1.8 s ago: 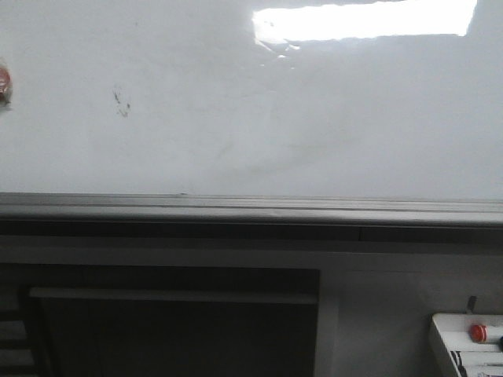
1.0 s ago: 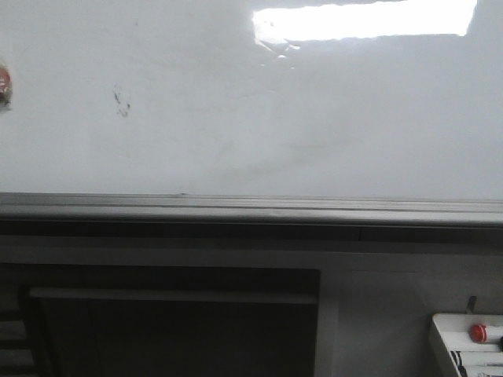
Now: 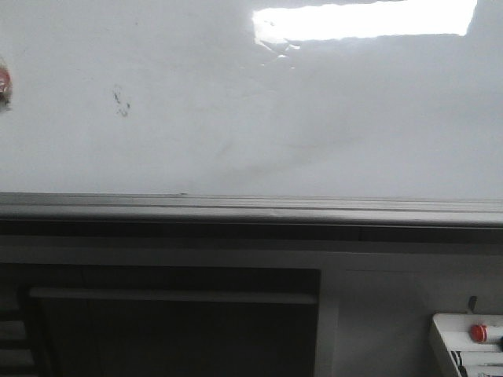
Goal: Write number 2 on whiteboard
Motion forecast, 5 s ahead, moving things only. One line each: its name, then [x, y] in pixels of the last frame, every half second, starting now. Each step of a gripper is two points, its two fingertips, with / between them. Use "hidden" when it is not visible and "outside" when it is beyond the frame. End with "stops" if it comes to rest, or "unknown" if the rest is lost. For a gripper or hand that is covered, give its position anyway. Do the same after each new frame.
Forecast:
whiteboard marker with taped red magnet: [2, 82] [2, 82] [2, 82] [2, 82] [2, 82] [2, 80] [2, 72] hidden [75, 51] [92, 49] [111, 44]
left gripper: outside outside outside outside [4, 93]/[0, 102] outside outside outside [24, 108]/[14, 69] [47, 110]/[39, 66] [74, 97]/[70, 47]
right gripper: outside outside outside outside outside outside outside outside [479, 25]/[500, 35] [308, 29]/[361, 19] [150, 66]/[195, 44]

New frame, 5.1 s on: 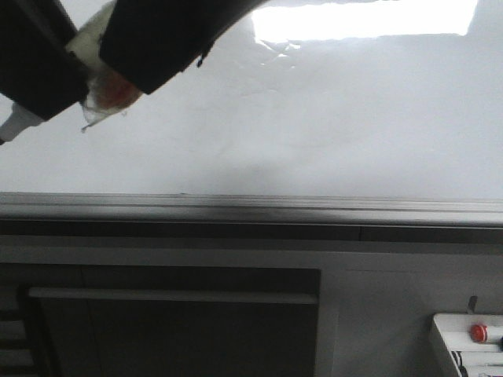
whiteboard marker with taped red magnet: [114, 43] hidden hidden hidden hidden [377, 9] [354, 15] [315, 25] [322, 34] [306, 61] [338, 64]
right gripper: [124, 75]/[165, 51] outside outside outside outside [405, 0]/[424, 8] [374, 7]/[395, 16] [322, 19]/[345, 29] [327, 29]/[350, 39] [310, 60]/[333, 68] [331, 66]/[355, 75]

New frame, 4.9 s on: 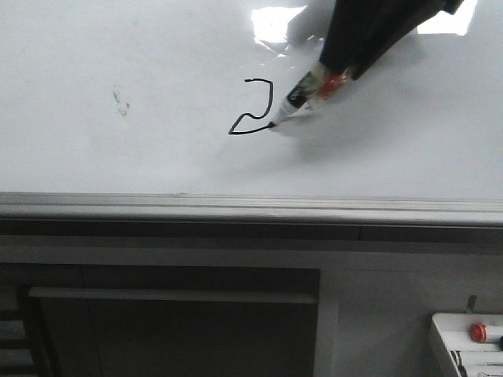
whiteboard marker with taped red magnet: [330, 68] [369, 50] [409, 33] [448, 16] [413, 3] [422, 4] [424, 5] [426, 5] [426, 5] [426, 4] hidden
left gripper: outside outside outside [226, 106]/[206, 43] [329, 58]/[316, 12] [336, 46]/[346, 5] [343, 55]/[352, 6] [355, 50]/[360, 5] [359, 37]/[363, 2] [362, 34]/[365, 0] outside

